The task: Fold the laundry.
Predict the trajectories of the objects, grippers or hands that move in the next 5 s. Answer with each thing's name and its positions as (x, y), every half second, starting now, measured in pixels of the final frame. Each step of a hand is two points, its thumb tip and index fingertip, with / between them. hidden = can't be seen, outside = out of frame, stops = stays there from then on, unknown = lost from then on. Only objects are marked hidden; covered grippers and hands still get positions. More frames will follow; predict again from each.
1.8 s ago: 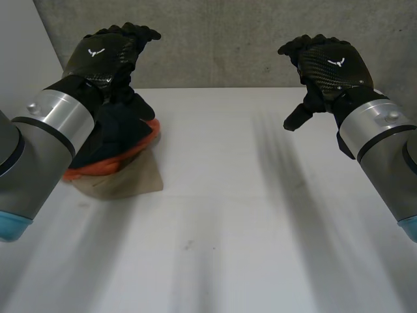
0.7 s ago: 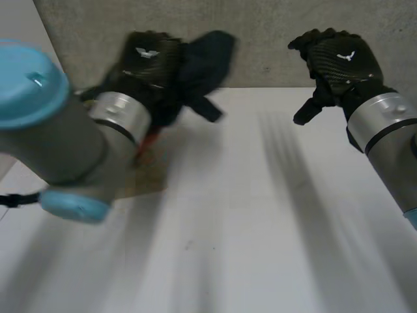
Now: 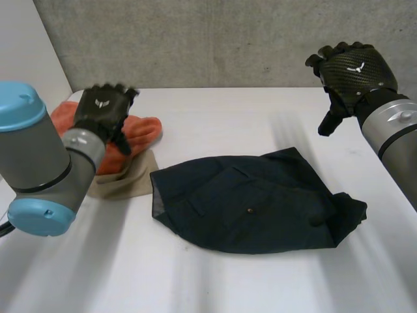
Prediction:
dark navy shorts: (254, 203) (254, 203) (254, 203) (254, 203) (263, 203) (278, 204) (294, 205) (302, 205) (305, 204) (295, 202) (288, 201)
orange towel: (103, 136) (94, 130) (74, 120) (68, 127) (70, 134) stops
khaki shorts: (109, 160) (105, 151) (90, 147) (85, 158) (87, 166) stops
left robot hand: (127, 153)/(137, 93) (110, 164)/(117, 130) (60, 154)/(65, 131) (77, 148)/(86, 98) (116, 159)/(130, 93) (131, 175)/(148, 110) (146, 191)/(166, 128) (151, 196)/(172, 133) (149, 194)/(169, 130) (130, 165)/(144, 95) (123, 152)/(133, 79)
right robot hand: (323, 132)/(308, 63) (316, 162)/(298, 98) (312, 173)/(293, 111) (314, 176)/(293, 115) (309, 181)/(285, 124) (295, 184)/(271, 134) (282, 188)/(256, 145) (261, 195)/(236, 161) (235, 204)/(213, 181) (244, 88)/(228, 76) (264, 107)/(241, 73)

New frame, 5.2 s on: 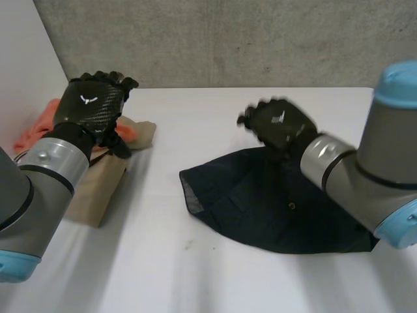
dark navy shorts: (288, 201) (287, 172) (285, 143) (287, 159) (199, 129) (220, 166) (229, 186) (229, 187) (228, 193) (221, 202) (210, 213)
left robot hand: (126, 155)/(136, 84) (131, 163)/(142, 95) (136, 171)/(148, 106) (188, 198)/(201, 143) (137, 67)/(140, 44) (289, 119)/(304, 81) (217, 103)/(239, 23) (146, 164)/(168, 111) (162, 184)/(176, 155) (159, 187)/(174, 153) (145, 178)/(165, 120)
right robot hand: (268, 173)/(239, 121) (272, 114)/(247, 74) (275, 55)/(254, 26) (277, 78)/(255, 51) (284, 132)/(262, 98) (333, 154)/(321, 124) (337, 178)/(321, 117) (316, 202)/(300, 154) (310, 201)/(300, 173) (297, 194)/(286, 173) (280, 183)/(262, 160)

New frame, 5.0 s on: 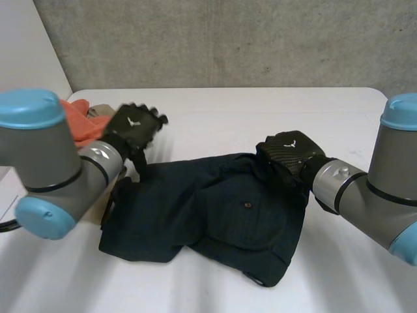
dark navy shorts: (210, 213) (210, 214) (208, 209) (218, 168) (251, 46) (237, 127) (223, 209) (219, 226) (217, 225) (216, 218) (219, 212)
left robot hand: (145, 178)/(165, 120) (156, 183)/(173, 161) (154, 167)/(169, 143) (154, 145)/(167, 124) outside outside (176, 290)/(189, 251) (158, 181)/(177, 145) (154, 188)/(168, 167) (143, 185)/(156, 162) (149, 231)/(166, 188)
right robot hand: (280, 183)/(262, 160) (285, 185)/(267, 164) (296, 179)/(280, 132) (284, 171)/(272, 155) outside outside (314, 277)/(295, 256) (309, 261)/(290, 239) (308, 258)/(289, 235) (304, 243)/(283, 220) (303, 228)/(284, 205)

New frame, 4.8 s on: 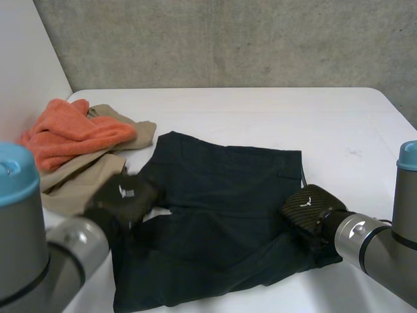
dark navy shorts: (216, 217) (223, 204) (226, 185) (231, 170) (250, 171) (254, 173) (238, 177) (225, 179) (225, 179) (225, 178) (249, 163)
left robot hand: (143, 245)/(163, 194) (158, 212)/(171, 179) (161, 175)/(176, 132) (162, 149)/(180, 98) (159, 169)/(177, 112) (164, 182)/(183, 124) (185, 185)/(201, 134) (200, 184)/(217, 137) (199, 177)/(230, 114) (208, 179)/(251, 109) (208, 176)/(251, 105)
right robot hand: (304, 239)/(284, 217) (301, 212)/(283, 188) (300, 176)/(282, 137) (305, 150)/(288, 102) (334, 161)/(320, 127) (336, 169)/(322, 142) (295, 172)/(279, 143) (265, 175)/(249, 139) (274, 185)/(264, 131) (259, 213)/(251, 167) (283, 179)/(277, 149)

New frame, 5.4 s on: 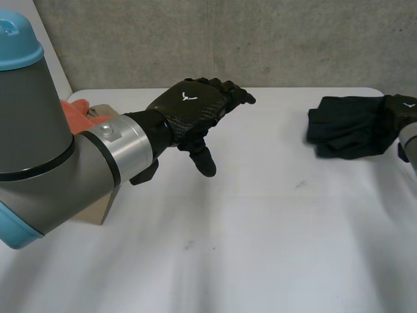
dark navy shorts: (353, 127) (382, 132) stops
orange towel: (70, 134) (70, 134) (70, 134) (70, 134) (88, 107) (179, 145) (287, 222) (287, 222) (268, 174) (250, 127) (241, 129)
left robot hand: (210, 173)/(253, 100) (216, 176)/(259, 103) (204, 179)/(244, 106) (122, 152)/(144, 100) (93, 97)/(104, 67) (154, 107)/(170, 63) (221, 178)/(248, 113) (188, 212)/(209, 162) (173, 148)/(188, 110) (158, 83)/(166, 57) (157, 94)/(165, 69)
right robot hand: (384, 138)/(378, 112) outside outside (289, 178)/(263, 121) (298, 176)/(275, 119) (330, 156)/(312, 97) (355, 143)/(339, 84) (301, 206)/(276, 151) (315, 138)/(298, 95) (329, 69)/(319, 40) (335, 85)/(323, 53)

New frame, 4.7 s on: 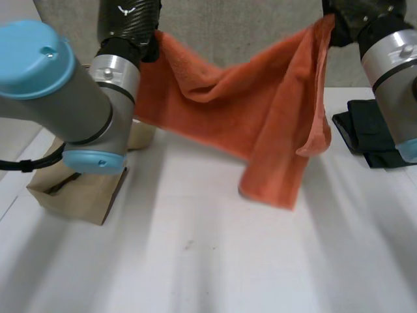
orange towel: (242, 108) (241, 143) (239, 179) (238, 200) (239, 198) (233, 195) (228, 128) (219, 125) (232, 151) (236, 156) (236, 156)
left robot hand: (152, 57)/(158, 36) (160, 118)/(170, 90) (168, 179)/(182, 145) (169, 212)/(186, 176) (160, 180)/(175, 149) (144, 155)/(157, 126) (120, 59)/(125, 34) (123, 114)/(129, 89) (122, 150)/(130, 122) (119, 153)/(126, 125) (119, 154)/(126, 126)
right robot hand: (335, 42)/(328, 18) (336, 113)/(319, 76) (337, 185)/(311, 134) (341, 230)/(312, 171) (346, 246)/(325, 191) (320, 246)/(308, 207) (316, 115)/(304, 85) (296, 139)/(277, 108) (315, 177)/(305, 128) (336, 187)/(319, 148) (335, 181)/(321, 149)

